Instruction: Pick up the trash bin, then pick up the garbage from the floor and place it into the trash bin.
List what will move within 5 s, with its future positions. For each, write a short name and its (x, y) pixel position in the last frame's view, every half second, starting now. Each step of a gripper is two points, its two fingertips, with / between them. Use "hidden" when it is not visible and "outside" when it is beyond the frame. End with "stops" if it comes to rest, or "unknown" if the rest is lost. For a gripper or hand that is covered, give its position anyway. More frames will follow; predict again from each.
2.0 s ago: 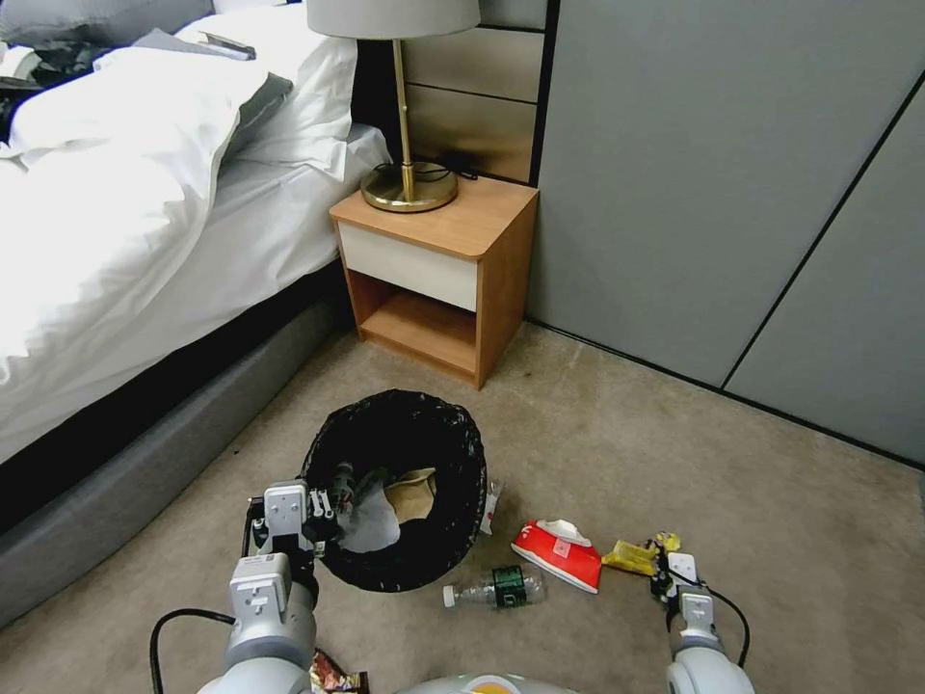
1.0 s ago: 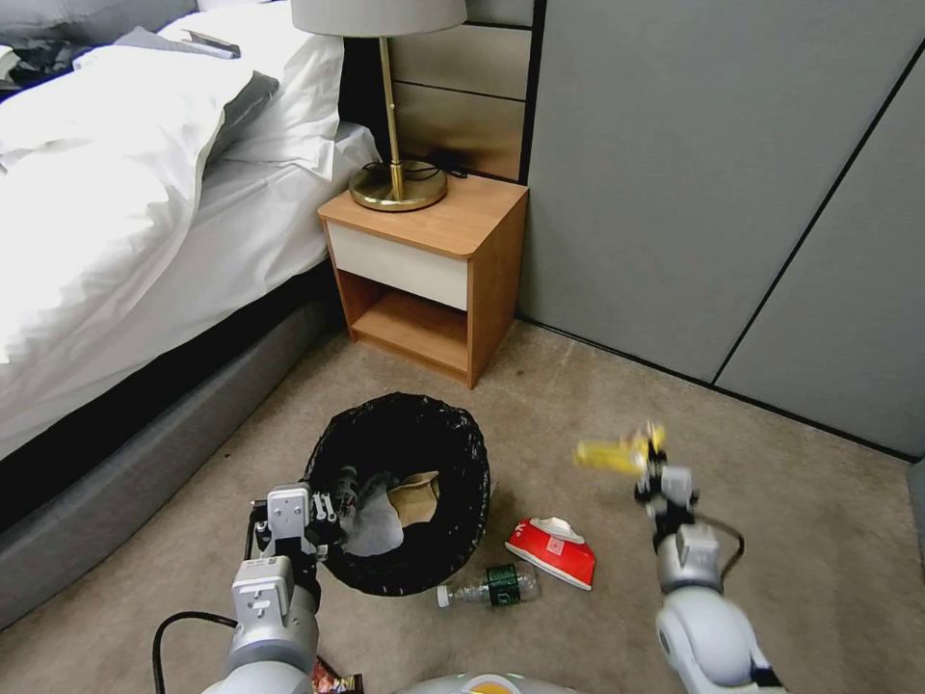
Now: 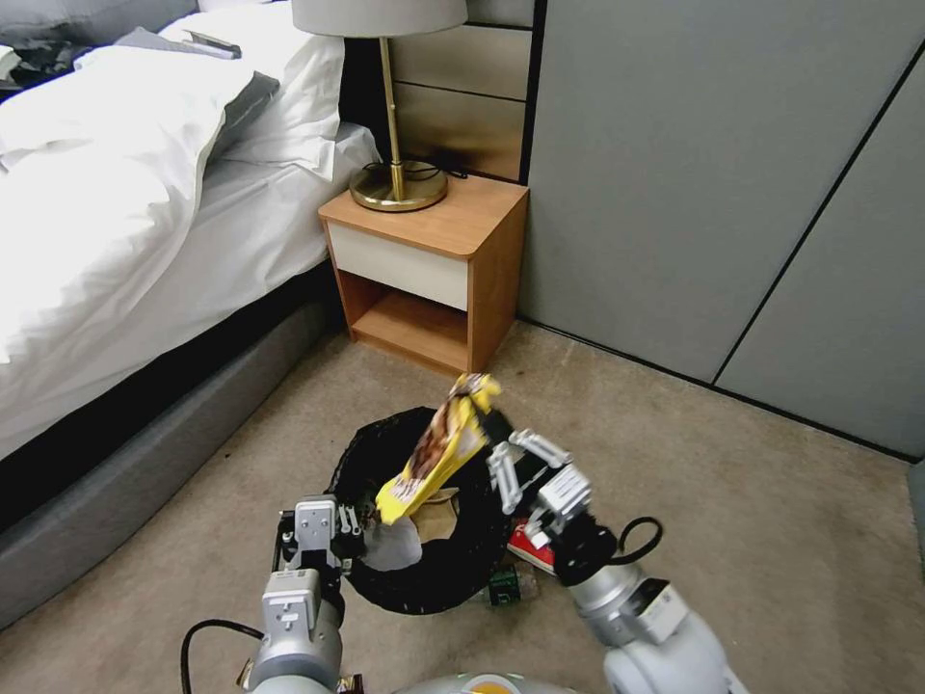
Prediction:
black lined trash bin: (419, 510) (425, 513) (421, 508) (421, 511) (425, 512) (424, 511) (415, 509) (405, 504) (403, 502) (402, 492) (403, 493)
yellow snack bag: (439, 447) (409, 500) (427, 509) (433, 507) (430, 506) (426, 507) (415, 507) (406, 504) (406, 502) stops
robot's left gripper: (338, 479)/(338, 479) (343, 480)/(344, 480) (338, 476)/(339, 476) (337, 478)/(338, 478) (342, 479)/(342, 479) (344, 479)/(345, 479) (333, 479)/(333, 479) (321, 475)/(322, 475) (319, 473)/(320, 473) stops
robot's right gripper: (473, 399)/(473, 399) (434, 455)/(434, 455) (450, 469)/(449, 470) (461, 462)/(450, 472) (475, 454)/(435, 490) (479, 447)/(421, 503) (558, 368)/(476, 408) (647, 398)/(561, 415) (648, 394)/(566, 414) (614, 375)/(549, 405) (556, 451)/(523, 501)

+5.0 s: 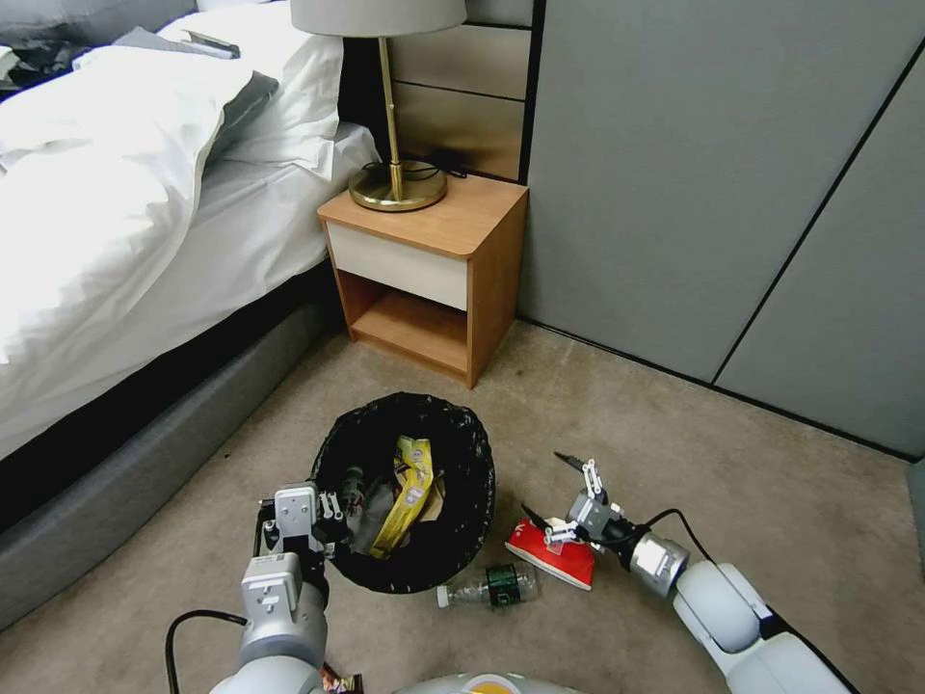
black lined trash bin: (403, 493) (403, 496) (406, 503) (405, 502) (403, 502) (404, 502) (405, 502) (406, 503) (405, 502) (410, 506) (415, 510)
red and white tissue pack: (552, 554) (552, 554) (552, 554) (549, 552) (549, 551) (547, 552) (545, 554) (551, 552) (542, 450) (496, 396) (437, 444)
robot's right gripper: (556, 451)/(523, 501) (552, 477)/(527, 528) (556, 491)/(529, 538) (551, 502)/(524, 548) (560, 505)/(531, 549) (555, 508)/(534, 540) (544, 522)/(538, 531) (550, 528)/(550, 528) (549, 426)/(549, 426) (520, 330)/(520, 330) (442, 414)/(442, 415)

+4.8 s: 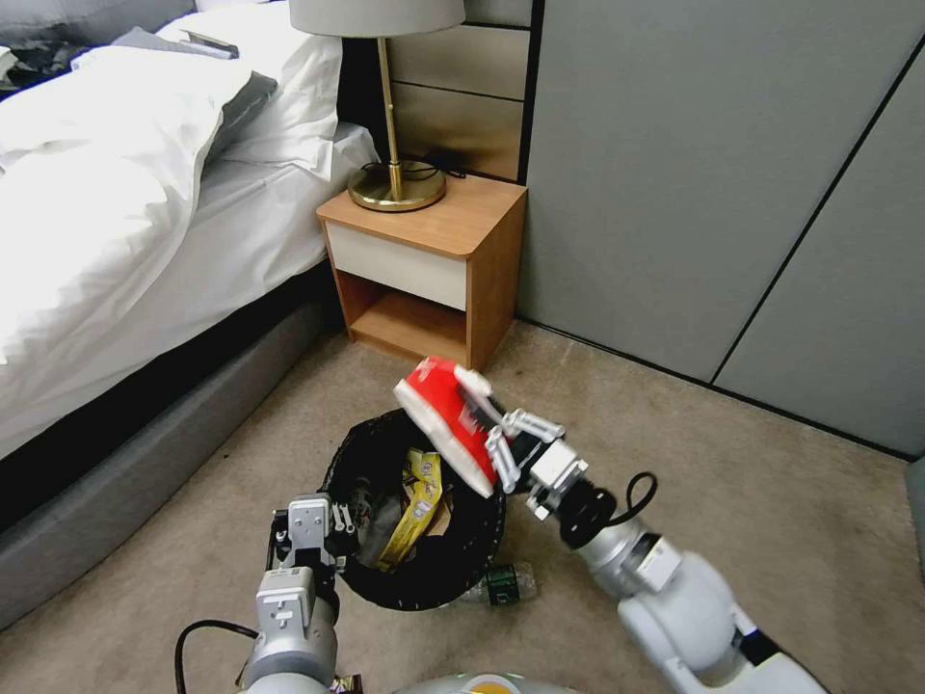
red and white tissue pack: (451, 424) (416, 474) (405, 507) (399, 497) (403, 498) (402, 495) (396, 487) (400, 481) stops
clear plastic bottle with green label: (490, 586) (490, 586) (490, 586) (490, 586) (490, 586) (490, 586) (490, 586) (490, 586) (504, 590) (522, 593) (535, 596)
small white wrapper: hidden hidden hidden hidden hidden hidden hidden hidden (496, 507) (516, 512) (531, 515)
robot's right gripper: (467, 384)/(467, 385) (425, 443)/(425, 444) (417, 467)/(408, 477) (441, 469)/(404, 513) (471, 409)/(412, 470) (546, 352)/(463, 392) (603, 396)/(521, 421) (609, 405)/(529, 428) (611, 399)/(531, 422) (613, 397)/(534, 420) (622, 389)/(545, 413)

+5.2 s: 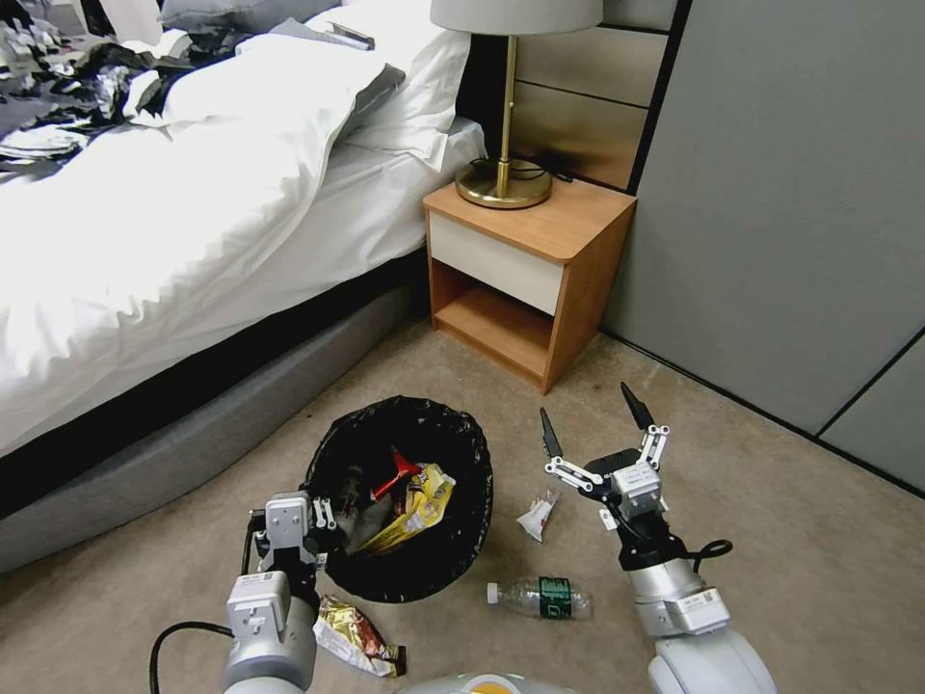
clear plastic bottle with green label: (541, 597) (541, 597) (541, 597) (541, 597) (539, 597) (535, 586) (528, 557) stops
small white wrapper: (538, 516) (538, 516) (538, 516) (538, 516) (538, 516) (543, 512) (555, 500) stops
robot's right gripper: (621, 387)/(544, 412) (583, 395)/(522, 443) (538, 499)/(513, 568) (555, 531)/(538, 594) (552, 532)/(538, 591) (549, 541)/(534, 600) (550, 558)/(539, 620) (552, 565)/(542, 623) (563, 540)/(553, 606) (560, 535)/(548, 597) (557, 524)/(544, 582)

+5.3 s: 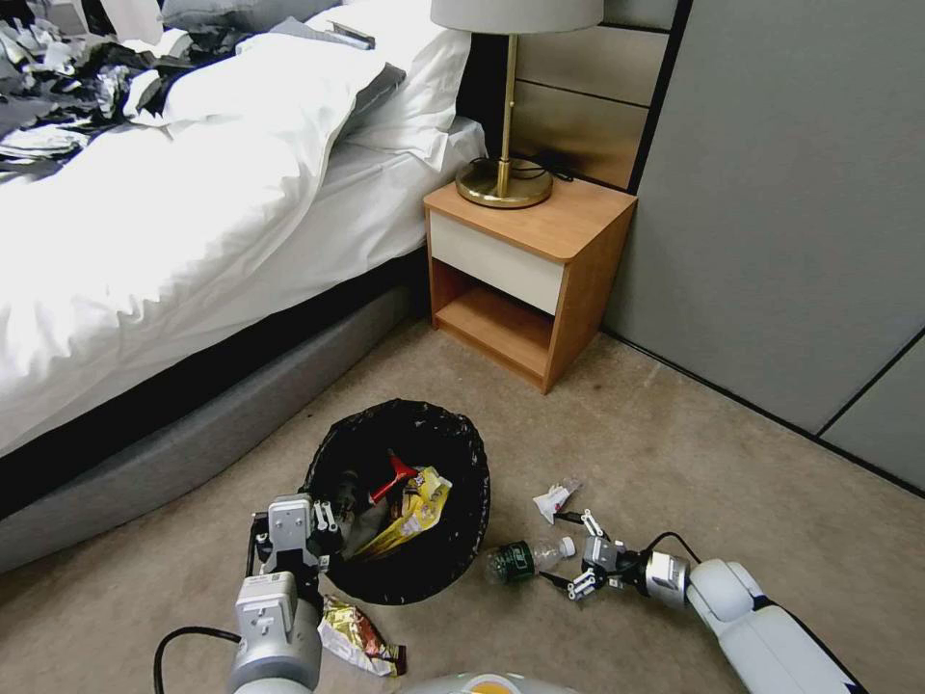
clear plastic bottle with green label: (530, 560) (528, 559) (527, 559) (527, 555) (529, 533) (523, 428) (504, 338) (443, 417) (426, 451) (415, 486) (431, 521)
robot's left gripper: (313, 475)/(314, 475) (313, 476)/(314, 475) (313, 475)/(313, 475) (314, 474)/(315, 473) (316, 474)/(317, 473) (319, 476)/(320, 476) (326, 478)/(326, 478) stops
robot's right gripper: (554, 517)/(542, 573) (547, 517)/(535, 573) (535, 526)/(524, 582) (529, 540)/(523, 571) (531, 544)/(528, 557) (521, 425)/(513, 436) (520, 326)/(505, 338) (443, 436)/(430, 451) (421, 468)/(408, 483) (435, 462)/(399, 510) (453, 432)/(399, 503)

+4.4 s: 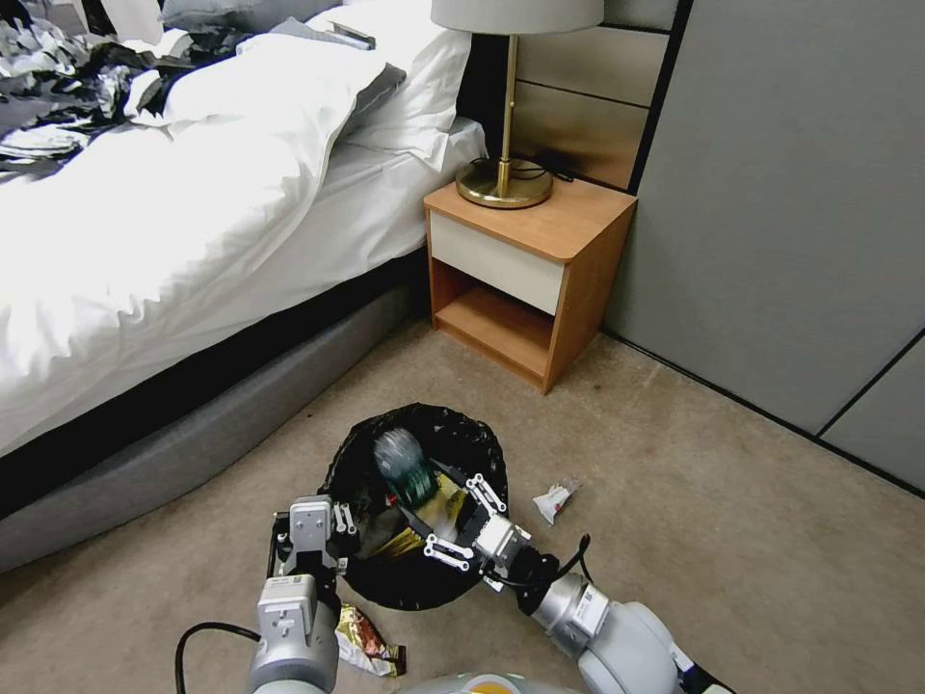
black lined trash bin: (415, 506) (412, 506) (406, 506) (397, 505) (392, 497) (390, 492) (389, 493) (390, 496) stops
yellow snack bag: (425, 516) (418, 513) (409, 511) (400, 510) (395, 503) (393, 497) (392, 496) (393, 500) stops
red and white tissue pack: (412, 486) (411, 482) (405, 479) (396, 479) (391, 471) (389, 467) (387, 469) (387, 473) stops
clear plastic bottle with green label: (412, 479) (427, 514) (429, 527) (422, 525) (419, 517) (416, 512) (413, 512) (413, 516) stops
robot's left gripper: (332, 476)/(333, 476) (330, 475)/(331, 475) (327, 478)/(328, 478) (316, 476)/(316, 476) (309, 471)/(310, 471) (308, 466)/(308, 466) (307, 468)/(307, 468) (307, 471)/(308, 471) stops
robot's right gripper: (432, 464)/(400, 506) (449, 445)/(397, 515) (505, 359)/(434, 426) (637, 363)/(549, 380) (650, 384)/(567, 395) (621, 365)/(552, 372) (586, 424)/(533, 433) (591, 458)/(543, 467) (588, 477)/(543, 488) (584, 482)/(539, 493) (581, 488)/(537, 498)

